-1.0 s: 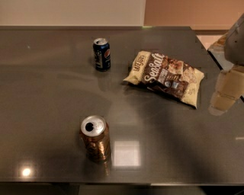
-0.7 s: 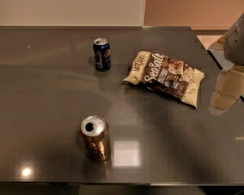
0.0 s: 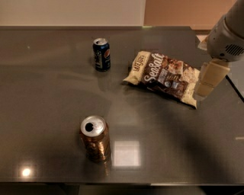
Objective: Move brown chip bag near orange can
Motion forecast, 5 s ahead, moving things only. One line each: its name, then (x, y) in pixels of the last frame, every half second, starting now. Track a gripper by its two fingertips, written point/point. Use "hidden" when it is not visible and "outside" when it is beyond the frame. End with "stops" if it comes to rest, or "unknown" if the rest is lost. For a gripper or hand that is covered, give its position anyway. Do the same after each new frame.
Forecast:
brown chip bag: (166, 77) (166, 77) (166, 77) (166, 77) (166, 77) (163, 77) (161, 76) (158, 76) (152, 76) (142, 85) (133, 95)
robot gripper: (197, 99)/(199, 46) (189, 91)/(195, 47) (185, 90)/(193, 51) (182, 90)/(189, 56) (177, 90)/(184, 61) (177, 83)/(182, 63) (176, 77)/(179, 66) (174, 72)/(176, 67) (170, 72)/(172, 67) (160, 80)/(163, 74) (152, 90)/(154, 83)

